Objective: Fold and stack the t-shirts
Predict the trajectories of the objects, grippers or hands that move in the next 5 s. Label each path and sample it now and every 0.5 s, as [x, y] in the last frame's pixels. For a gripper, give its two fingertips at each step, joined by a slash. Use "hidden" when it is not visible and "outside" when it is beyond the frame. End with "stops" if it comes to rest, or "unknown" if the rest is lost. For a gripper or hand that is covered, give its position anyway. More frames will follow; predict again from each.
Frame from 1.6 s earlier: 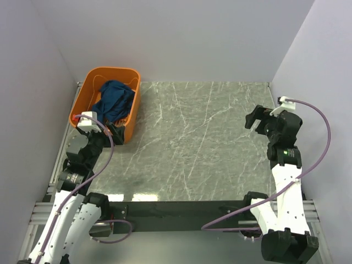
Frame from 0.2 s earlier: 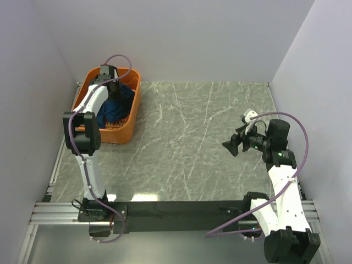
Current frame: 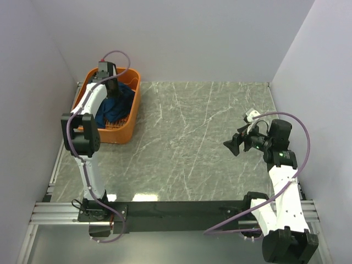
blue t-shirt with cartoon print: [114, 104] [137, 101] [159, 99] [163, 104] [167, 109] [186, 107] [248, 108] [239, 142] [242, 133] [271, 120] [222, 142]
robot's left gripper: [116, 96]/[116, 96] [120, 33]/[120, 33] [158, 42]/[158, 42] [187, 58]/[187, 58] [196, 64]/[196, 64] [188, 63]/[188, 63] [204, 66]/[204, 66] [222, 110]/[222, 110] [241, 115]/[241, 115] [231, 116]/[231, 116] [173, 151]/[173, 151]
robot's right gripper: [224, 142]/[237, 130] [228, 139]/[242, 128] [222, 133]/[230, 117] [205, 112]/[210, 95] [187, 109]/[193, 98] [231, 74]/[231, 74] [321, 52]/[321, 52] [288, 76]/[288, 76] [303, 77]/[303, 77] [295, 53]/[295, 53] [190, 109]/[190, 109]

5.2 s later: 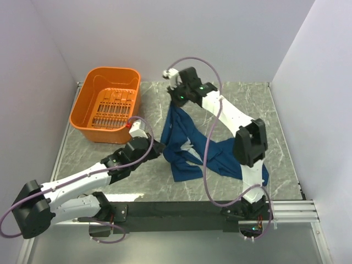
robot's left gripper: [164, 146]/[164, 146] [151, 149]/[165, 146] [183, 130]/[193, 143] [199, 137]/[203, 149] [203, 138]/[206, 148] [205, 144]/[205, 144] [203, 125]/[207, 131] [161, 116]/[175, 125] [141, 125]/[158, 133] [144, 126]/[160, 135] [151, 128]/[165, 139]
robot's right gripper: [173, 103]/[173, 103] [194, 101]/[206, 93] [230, 141]/[240, 133] [234, 143]/[243, 138] [234, 145]/[242, 140] [234, 147]/[241, 142] [229, 148]/[235, 142] [207, 144]/[212, 141] [209, 145]/[211, 144] [213, 130]/[213, 130] [221, 118]/[223, 118]

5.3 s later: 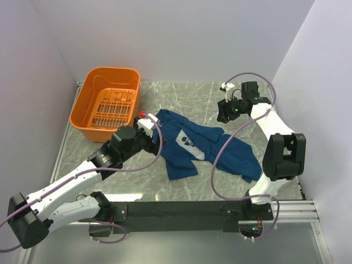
blue t-shirt with cartoon print: [202, 147] [202, 147] [202, 147] [202, 144] [202, 138] [202, 136] [202, 136] [202, 136] [202, 134] [202, 130] [207, 126]
robot's left gripper: [152, 129]/[166, 140] [153, 130]/[167, 141] [153, 130]/[167, 141] [154, 130]/[167, 141] [153, 130]/[167, 141] [156, 134]/[170, 144] [161, 149]/[173, 154] [158, 149]/[170, 154] [162, 151]/[173, 157] [186, 149]/[196, 159] [178, 147]/[190, 155]
robot's right gripper: [217, 120]/[224, 116] [213, 132]/[218, 129] [213, 135]/[215, 134] [217, 118]/[217, 118] [206, 68]/[213, 64] [221, 110]/[232, 103] [227, 158]/[234, 152] [233, 166]/[237, 163] [238, 149]/[238, 149] [252, 123]/[252, 123] [248, 101]/[259, 99]

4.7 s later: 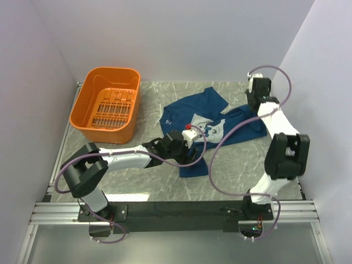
blue t-shirt with cartoon print: [207, 126] [207, 126] [207, 126] [207, 126] [202, 131] stops
robot's left gripper: [185, 151]/[195, 161] [171, 150]/[184, 153] [165, 151]/[179, 150] [144, 147]/[157, 145] [133, 154]/[146, 151] [142, 157]/[156, 155] [152, 155]/[167, 155] [169, 109]/[183, 110] [175, 97]/[186, 96] [177, 98]/[188, 96] [179, 104]/[183, 103]
robot's right gripper: [254, 107]/[258, 107] [237, 119]/[246, 115] [205, 156]/[210, 152] [201, 161]/[201, 161] [157, 174]/[157, 165] [220, 134]/[228, 128] [246, 135]/[256, 135] [244, 111]/[252, 110] [234, 109]/[243, 108] [236, 109]/[245, 108] [237, 111]/[246, 110]

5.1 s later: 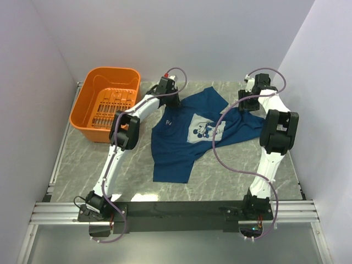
blue t-shirt with cartoon print: [201, 131] [200, 131] [202, 120] [210, 107] [213, 153] [198, 149] [198, 147] stops
robot's left gripper: [181, 106]/[181, 106] [176, 105]/[176, 105] [162, 84]/[162, 84] [106, 67]/[106, 67] [165, 95]/[165, 95] [174, 105]/[174, 105] [167, 101]/[175, 101] [158, 99]/[171, 99] [156, 97]/[169, 98] [165, 93]/[177, 95] [168, 91]/[178, 89]
robot's right gripper: [238, 111]/[247, 111] [241, 113]/[241, 113] [271, 78]/[271, 78] [329, 84]/[329, 84] [256, 111]/[256, 111] [235, 111]/[235, 111] [234, 108]/[243, 106] [234, 126]/[242, 126] [238, 129]/[241, 129] [248, 119]/[248, 119] [253, 107]/[253, 107]

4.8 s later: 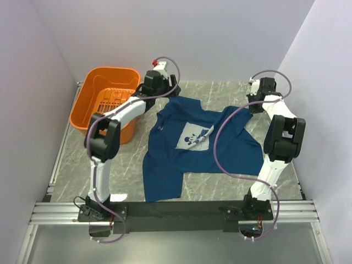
robot's left gripper: [168, 89]/[180, 90] [168, 94]/[177, 91] [169, 97]/[177, 95] [172, 101]/[172, 101] [170, 100]/[170, 100] [171, 138]/[176, 139] [164, 127]/[173, 128] [158, 145]/[167, 140] [165, 137]/[170, 129] [162, 143]/[168, 135] [166, 141]/[171, 135]
robot's right gripper: [251, 113]/[251, 113] [254, 106]/[254, 106] [252, 105]/[252, 105] [251, 108]/[251, 108] [254, 108]/[254, 108] [252, 122]/[252, 122] [250, 123]/[250, 123] stops

